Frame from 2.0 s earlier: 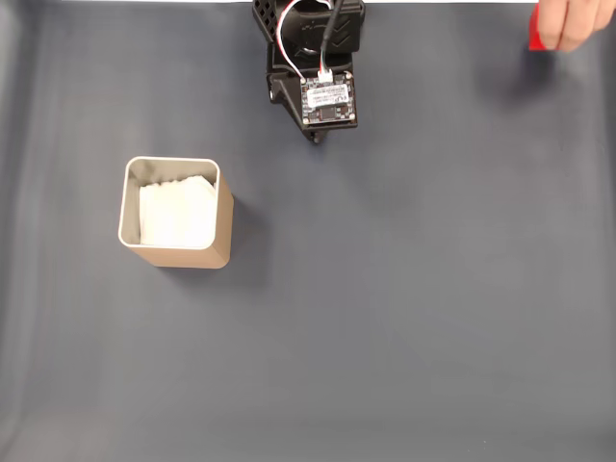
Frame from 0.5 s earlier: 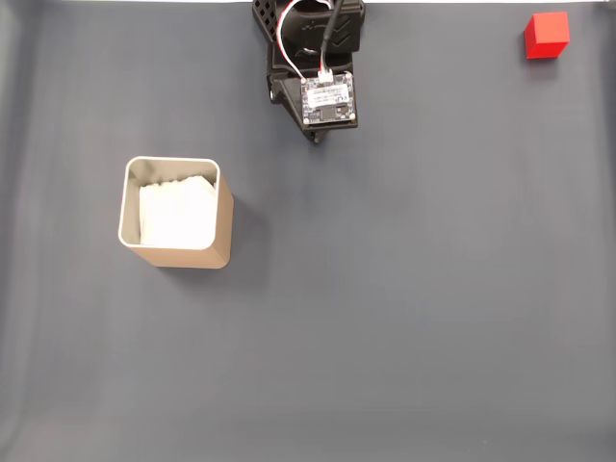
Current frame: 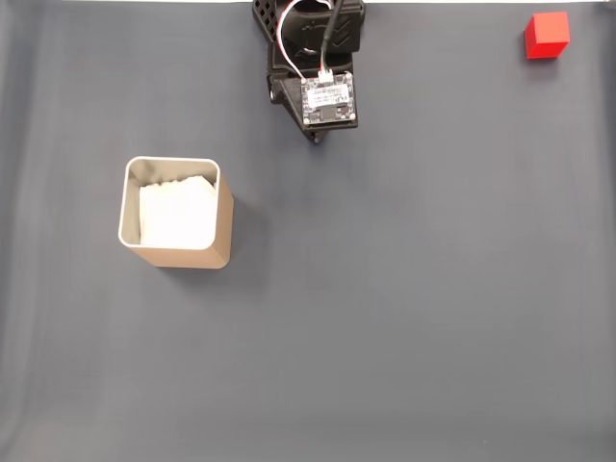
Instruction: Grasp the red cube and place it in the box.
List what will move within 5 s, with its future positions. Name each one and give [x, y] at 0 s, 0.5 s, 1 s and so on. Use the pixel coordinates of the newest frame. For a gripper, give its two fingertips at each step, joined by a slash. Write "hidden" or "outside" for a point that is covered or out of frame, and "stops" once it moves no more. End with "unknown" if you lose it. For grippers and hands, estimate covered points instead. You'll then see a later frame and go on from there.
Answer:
black robot gripper: [314, 142]/[319, 142] [315, 141]/[320, 142] [310, 162]/[316, 164] [332, 156]/[339, 157] [383, 114]/[391, 112] [430, 70]/[437, 65] [464, 38]/[470, 30] [495, 20]/[501, 4] [516, 60]/[520, 12] [541, 51]/[536, 3] [547, 51]/[538, 2]

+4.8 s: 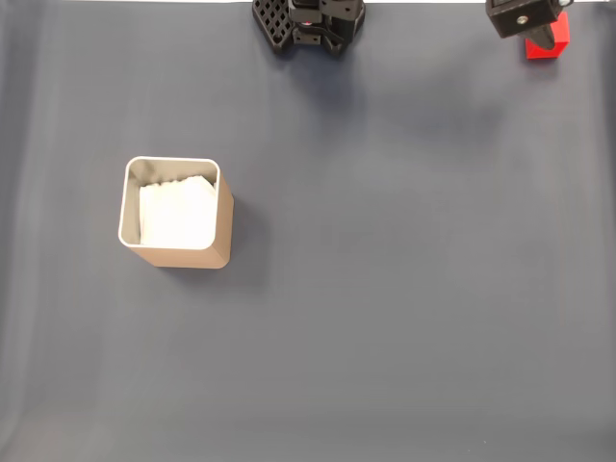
black robot gripper: [551, 48]/[541, 0] [540, 56]/[533, 5] [533, 61]/[528, 9] [535, 59]/[531, 8] [536, 57]/[534, 8] [541, 56]/[538, 7] [555, 57]/[546, 8] [566, 56]/[552, 8] [565, 49]/[552, 5] [562, 49]/[549, 11] [561, 49]/[548, 18]

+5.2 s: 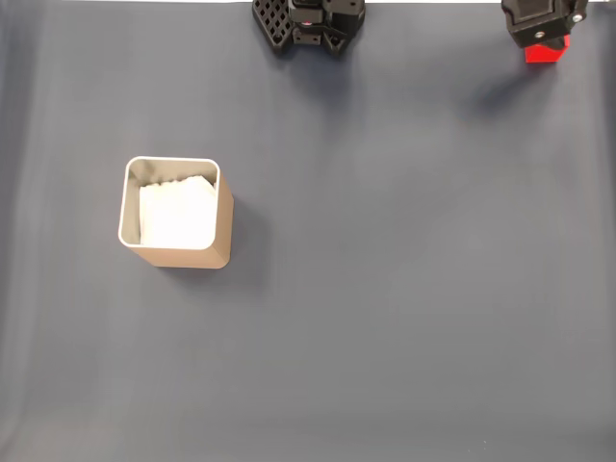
red cube: [547, 39] [541, 44] [536, 48] [511, 68] [457, 113] [403, 158] [330, 166] [271, 159] [230, 167] [191, 175] [172, 188]
black robot gripper: [561, 49]/[549, 21] [554, 54]/[545, 24] [546, 58]/[541, 27] [516, 78]/[522, 49] [452, 123]/[478, 101] [387, 167]/[435, 152] [307, 170]/[363, 165] [245, 158]/[302, 164] [202, 165]/[259, 179] [162, 169]/[212, 193] [141, 182]/[189, 208]

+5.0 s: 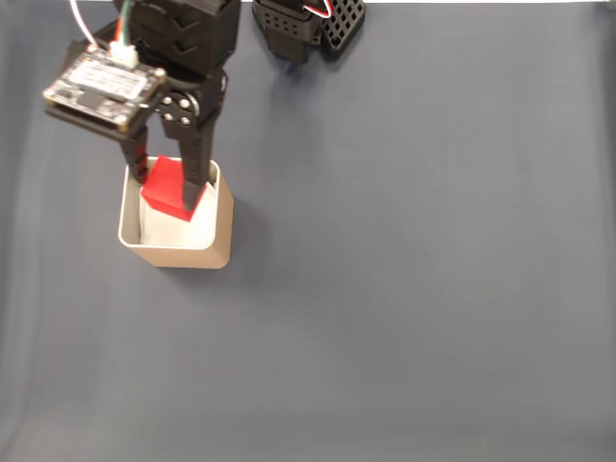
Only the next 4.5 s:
red cube: [172, 188] [154, 187] [155, 179] [185, 190] [188, 229] stops
black robot gripper: [141, 182]/[189, 208] [122, 178]/[167, 208] [124, 169]/[167, 201] [138, 150]/[218, 193] [138, 149]/[260, 193] [182, 181]/[241, 204] [246, 181]/[270, 191] [323, 159]/[329, 161] [316, 151]/[321, 153] [311, 146]/[317, 148]

